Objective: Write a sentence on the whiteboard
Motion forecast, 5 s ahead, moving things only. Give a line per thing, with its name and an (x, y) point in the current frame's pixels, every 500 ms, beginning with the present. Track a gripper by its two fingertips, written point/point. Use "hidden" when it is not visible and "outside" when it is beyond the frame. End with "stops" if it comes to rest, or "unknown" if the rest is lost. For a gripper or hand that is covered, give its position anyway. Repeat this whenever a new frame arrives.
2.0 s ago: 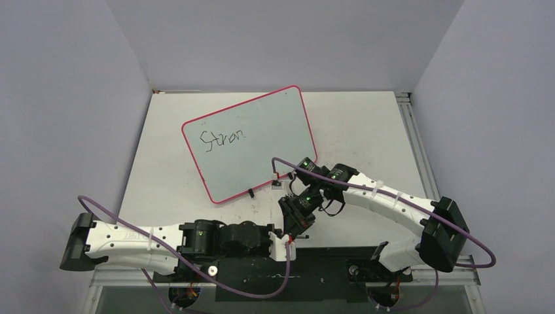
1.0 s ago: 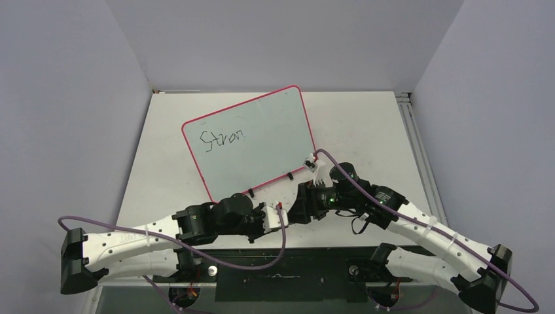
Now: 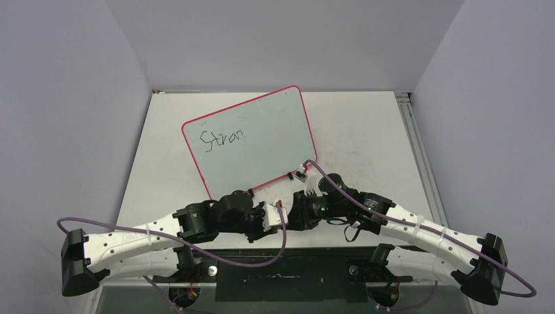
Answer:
white marker pen: hidden hidden (293, 147) (291, 141) (282, 134) (272, 132) (267, 133) (265, 134) (265, 133) (262, 131) (260, 132)
robot's left gripper: (277, 224)/(278, 231) (241, 160)/(261, 181) (178, 146)/(205, 146) (163, 146)/(184, 139) (163, 142)/(181, 136) (170, 139)/(183, 133) (182, 142)/(191, 136) (190, 141)/(196, 138) (193, 140)/(196, 139) stops
robot's right gripper: (282, 227)/(284, 226) (298, 191)/(301, 189) (291, 168)/(295, 167) (298, 145)/(301, 144) (289, 135)/(292, 134) (277, 136)/(280, 135) (272, 136)/(274, 135) (270, 136)/(273, 135) (270, 135)/(273, 134) (268, 135)/(270, 134) (265, 139)/(267, 137)

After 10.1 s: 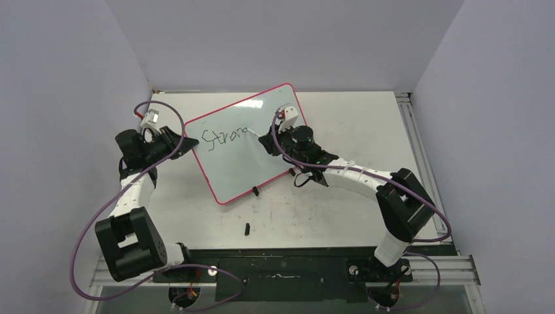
white marker pen: (256, 134) (257, 141) (257, 147) (256, 145) (257, 138) (271, 134) (285, 130) (297, 127) (301, 130) (302, 132) (304, 135)
robot's left gripper: (195, 141)/(197, 140) (195, 141)/(197, 140) (195, 141)/(197, 140) (195, 141)/(197, 140) (193, 142)/(197, 140) (187, 143)/(199, 140) (173, 137)/(190, 134) (192, 84)/(210, 90) (222, 100)/(235, 104) (232, 109)/(238, 111) (234, 115)/(235, 115)
robot's right gripper: (261, 138)/(263, 137) (261, 141)/(264, 139) (262, 153)/(265, 152) (258, 160)/(261, 158) (262, 142)/(265, 140) (275, 138)/(279, 137) (296, 134)/(300, 132) (301, 138)/(305, 136) (307, 141)/(310, 140) (308, 144)/(311, 142) (310, 146)/(313, 144)

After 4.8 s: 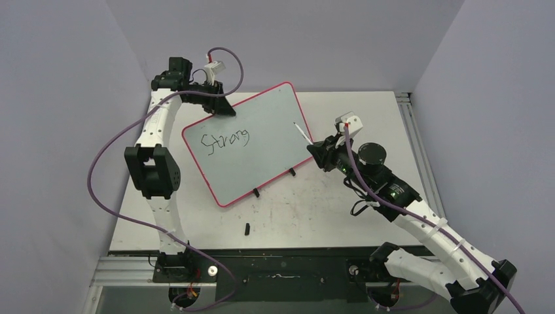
white marker pen: (304, 134) (306, 137) (307, 140) (302, 146) (291, 152) (285, 149) (282, 145) (280, 142) (278, 142) (278, 145) (281, 146)
robot's left gripper: (233, 112)/(236, 113) (235, 117)/(235, 118) (243, 118)/(244, 119) (250, 121)/(250, 122) stops
robot's right gripper: (309, 145)/(312, 143) (311, 148)/(315, 146) (313, 150)/(316, 149) (307, 156)/(310, 154) (296, 161)/(299, 159) (289, 157)/(292, 155) (287, 152)/(290, 150) (284, 150)/(288, 148) (283, 151)/(286, 149) (283, 154)/(286, 152) (286, 155)/(289, 153)

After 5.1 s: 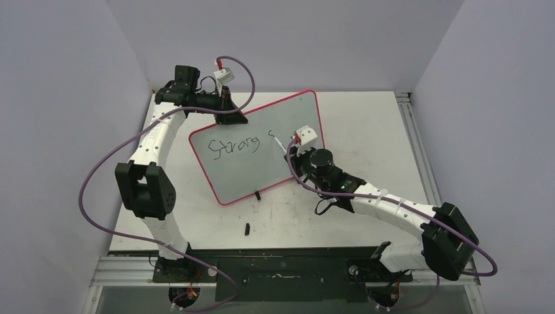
robot's right gripper: (287, 155)/(290, 153) (287, 159)/(290, 157) (283, 162)/(286, 160) (286, 152)/(289, 150) (288, 151)/(291, 150) (287, 151)/(290, 150) (292, 168)/(295, 166) (290, 158)/(293, 156) (286, 153)/(289, 151) stops

